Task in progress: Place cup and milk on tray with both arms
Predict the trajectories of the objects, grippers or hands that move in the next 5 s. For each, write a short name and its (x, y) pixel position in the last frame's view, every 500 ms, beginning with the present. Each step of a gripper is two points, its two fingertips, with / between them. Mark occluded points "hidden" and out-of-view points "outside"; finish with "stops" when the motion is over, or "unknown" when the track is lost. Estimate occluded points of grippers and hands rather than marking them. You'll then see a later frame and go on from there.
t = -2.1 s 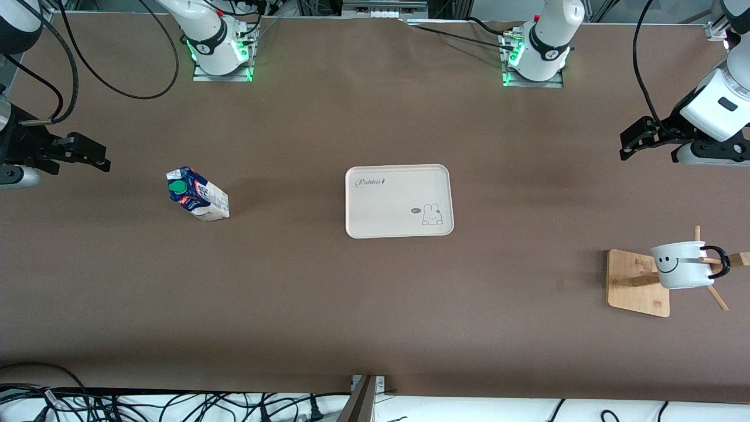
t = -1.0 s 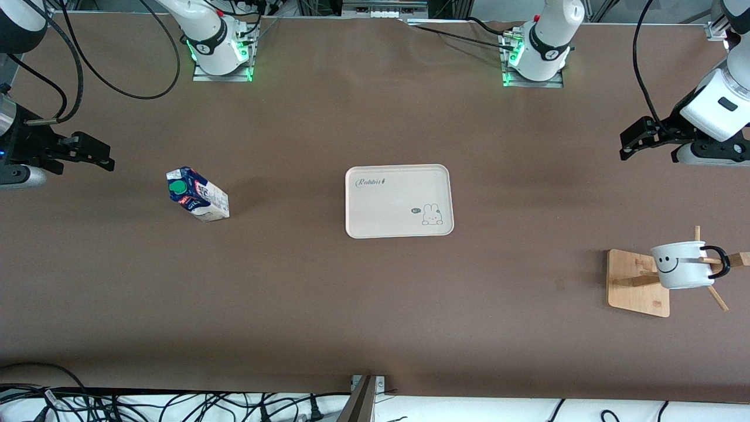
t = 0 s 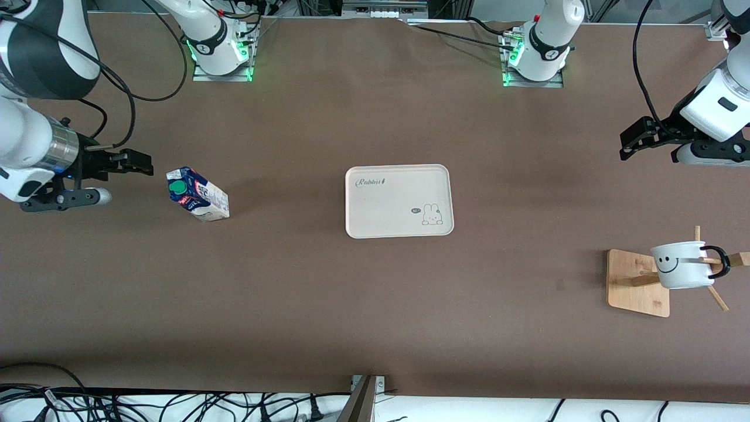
robot's right gripper: (109, 176)/(150, 171) (125, 181)/(164, 175) (136, 187)/(173, 181) (152, 191)/(186, 184) (154, 191)/(188, 183) (158, 187)/(191, 178) (159, 185)/(191, 177) (161, 184)/(193, 175) (168, 182)/(189, 176) (170, 182)/(188, 177) (163, 173)/(180, 169)

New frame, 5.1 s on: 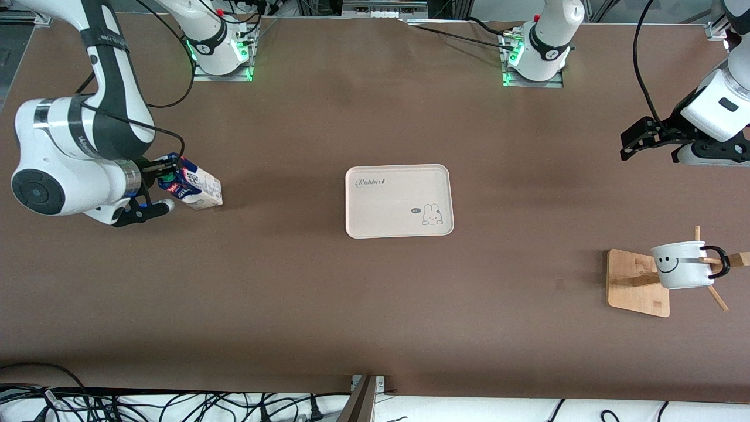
blue and white milk carton: (191, 183) (202, 171) (215, 160) (256, 152) (298, 152) (330, 158) (354, 170) (362, 178) (364, 179) stops
robot's left gripper: (624, 157)/(671, 159) (624, 157)/(671, 159) (624, 157)/(672, 159) (625, 157)/(673, 159) (625, 157)/(673, 159) (626, 157)/(673, 159) (626, 157)/(673, 159) (626, 157)/(673, 159) (627, 163)/(675, 164) (639, 188)/(685, 187) (651, 210)/(695, 207)
robot's right gripper: (160, 169)/(177, 164) (161, 152)/(177, 147) (182, 144)/(198, 140) (231, 134)/(247, 131) (280, 128)/(295, 127) (324, 128)/(339, 129) (345, 148)/(359, 149) (359, 166)/(372, 167) (361, 161)/(375, 161) (353, 170)/(367, 168) (361, 166)/(375, 163)

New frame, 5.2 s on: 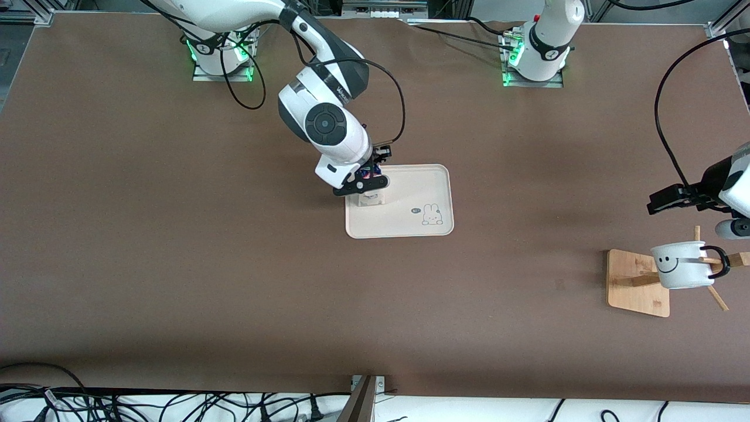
white smiley mug: (687, 265) (687, 265) (687, 265) (687, 265) (687, 265) (687, 265) (688, 267) (691, 270) (687, 267) (663, 242) (641, 203)
robot's left gripper: (650, 210)/(695, 207) (643, 212)/(685, 209) (639, 216)/(678, 205) (630, 222)/(665, 210) (649, 233)/(679, 220) (655, 248)/(682, 234) (667, 266)/(681, 257) (667, 266)/(669, 264) (666, 263)/(668, 262) (636, 239)/(639, 238) (620, 191)/(624, 190)
robot's right gripper: (362, 167)/(376, 164) (362, 174)/(377, 170) (349, 164)/(382, 156) (320, 140)/(359, 132) (245, 152)/(289, 153) (180, 174)/(224, 182) (103, 191)/(148, 197) (123, 200)/(163, 205) (80, 189)/(124, 195) (62, 178)/(107, 186) (55, 168)/(101, 176)

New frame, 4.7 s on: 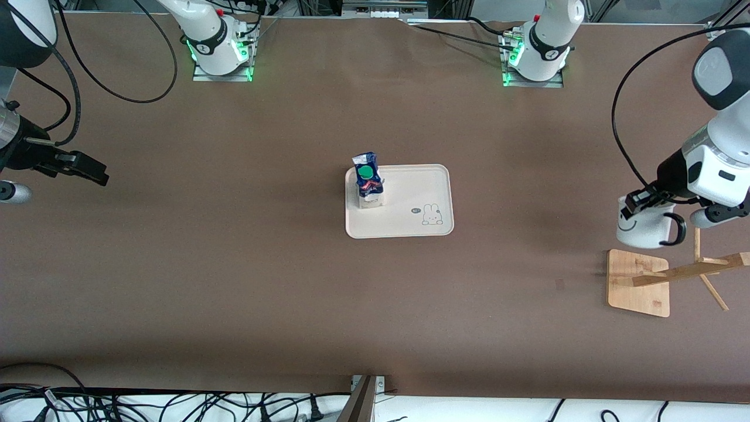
white smiley mug: (648, 224) (635, 190) (612, 173) (568, 165) hidden (454, 160) (432, 171) (429, 180) (430, 186) stops
robot's left gripper: (625, 215)/(628, 214) (616, 179)/(619, 178) (590, 157)/(594, 156) (545, 145)/(549, 145) (468, 143)/(471, 143) (436, 159)/(439, 158) (414, 170)/(417, 169) (408, 180)/(411, 179) (404, 189)/(426, 185) (430, 206)/(464, 200) (506, 206)/(547, 205)
robot's right gripper: (58, 173)/(103, 181) (54, 167)/(102, 171) (57, 161)/(105, 164) (56, 162)/(104, 163) (53, 162)/(102, 162) (53, 162)/(101, 162) (52, 162)/(101, 162) (47, 162)/(96, 162) (54, 159)/(101, 159) stops

